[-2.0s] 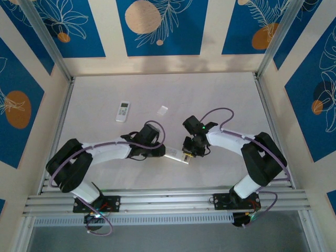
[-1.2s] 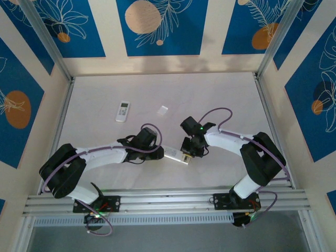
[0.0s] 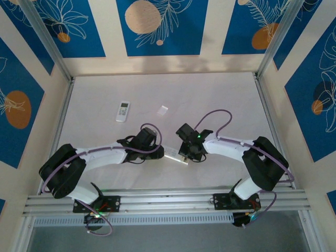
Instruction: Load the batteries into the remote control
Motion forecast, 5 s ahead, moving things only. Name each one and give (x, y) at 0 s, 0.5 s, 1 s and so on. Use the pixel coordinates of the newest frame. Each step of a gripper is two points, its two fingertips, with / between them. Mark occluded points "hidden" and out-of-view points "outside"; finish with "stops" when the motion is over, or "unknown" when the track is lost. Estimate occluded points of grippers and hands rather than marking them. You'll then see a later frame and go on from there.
long white remote control: (175, 154) (175, 154) (175, 154) (171, 155) (170, 158) (173, 158) (175, 159) (176, 159) (178, 160) (182, 162) (182, 162)
black and gold battery: (185, 158) hidden hidden hidden (177, 164) (182, 159) (187, 156) (188, 157) (190, 158) (193, 159) (193, 160)
robot's left gripper: (156, 153)/(162, 153) (155, 153)/(162, 153) (155, 152)/(161, 151) (155, 152)/(162, 151) (154, 151)/(161, 151) (152, 146)/(160, 147) (158, 155)/(167, 156) (160, 157)/(166, 157) (161, 157)/(167, 156) (165, 160)/(171, 160) (165, 160)/(171, 160)
robot's right gripper: (186, 157)/(187, 157) (186, 157)/(187, 157) (185, 158)/(186, 158) (182, 162)/(182, 162) (178, 166)/(178, 167) (188, 152)/(189, 152) (187, 151)/(187, 151) (188, 154)/(188, 154) (187, 156)/(189, 156) (186, 154)/(190, 155) (192, 155)/(195, 155)

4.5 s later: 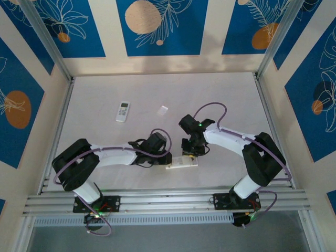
robot's right gripper: (186, 154)/(190, 155) (192, 155)/(194, 155) (193, 158)/(194, 158) (192, 158)/(193, 158) (191, 151)/(194, 152) (191, 152)/(194, 153) (192, 156)/(194, 156) (193, 156)/(195, 156) (195, 160)/(196, 160) (196, 159)/(199, 160) (194, 157)/(198, 157)

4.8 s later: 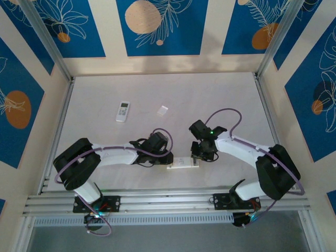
black and gold battery: (195, 161) (194, 160) (203, 151) (203, 149) (202, 149) hidden hidden hidden hidden hidden hidden
robot's left gripper: (166, 160)/(172, 160) (166, 160)/(172, 160) (165, 156)/(173, 157) (161, 150)/(174, 153) (160, 143)/(173, 153) (158, 143)/(169, 159) (159, 143)/(169, 160) (159, 143)/(170, 160) (155, 142)/(167, 155) (153, 145)/(166, 156) (153, 145)/(166, 156)
robot's right gripper: (195, 156)/(199, 157) (194, 157)/(196, 157) (203, 148)/(204, 148) (203, 144)/(206, 147) (192, 138)/(197, 132) (203, 151)/(204, 142) (204, 151)/(203, 143) (203, 146)/(203, 146) (190, 146)/(190, 146) (197, 164)/(197, 164) (197, 162)/(198, 162)

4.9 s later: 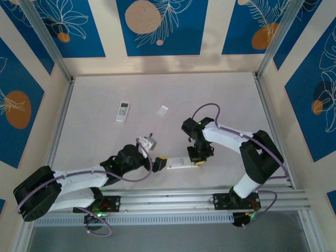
robot's left gripper: (153, 145)/(166, 156) (156, 149)/(167, 159) (161, 154)/(171, 163) (166, 158)/(174, 165) (168, 158)/(175, 163) (168, 157)/(173, 160) (168, 157)/(173, 160) (159, 152)/(167, 155) (147, 131)/(156, 133) (148, 136)/(150, 137) (173, 140)/(173, 140)
robot's right gripper: (198, 163)/(199, 162) (196, 162)/(198, 161) (196, 161)/(200, 160) (196, 161)/(199, 161) (197, 163)/(199, 163) (198, 162)/(199, 162) (196, 162)/(199, 162) (191, 149)/(198, 149) (193, 134)/(203, 136) (201, 136)/(210, 140) (209, 125)/(218, 129)

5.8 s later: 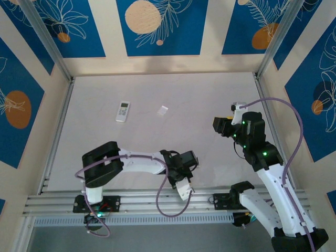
black and gold battery: hidden hidden hidden (188, 172) (191, 169) (194, 165) (196, 162) hidden hidden (195, 162) (195, 162)
robot's left gripper: (187, 183)/(187, 184) (187, 176)/(187, 176) (194, 166)/(185, 174) (151, 122)/(164, 135) (148, 135)/(162, 142) (147, 136)/(162, 142) (149, 138)/(163, 144) (149, 139)/(163, 145) (156, 148)/(169, 152) (164, 160)/(173, 163) (165, 160)/(174, 163)
robot's right gripper: (216, 118)/(227, 118) (216, 118)/(226, 118) (212, 124)/(222, 125) (189, 165)/(195, 164) (186, 173)/(191, 171) (186, 167)/(187, 167) (194, 155)/(195, 155) (195, 158)/(198, 158) (195, 157)/(199, 157) (195, 155)/(197, 155) (194, 156)/(195, 156)

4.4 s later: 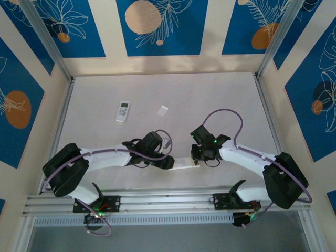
robot's left gripper: (163, 161)/(172, 164) (165, 160)/(174, 163) (165, 159)/(175, 162) (165, 159)/(175, 161) (165, 159)/(175, 161) (165, 159)/(174, 162) (165, 158)/(175, 161) (165, 158)/(175, 161) (159, 151)/(171, 155) (125, 128)/(140, 127) (126, 135)/(141, 134)
robot's right gripper: (195, 155)/(198, 155) (194, 156)/(196, 156) (193, 159)/(195, 159) (194, 152)/(198, 153) (195, 153)/(198, 153) (195, 155)/(198, 156) (195, 157)/(196, 157) (195, 161)/(195, 161) (189, 145)/(194, 146) (160, 114)/(170, 111) (156, 113)/(161, 110)

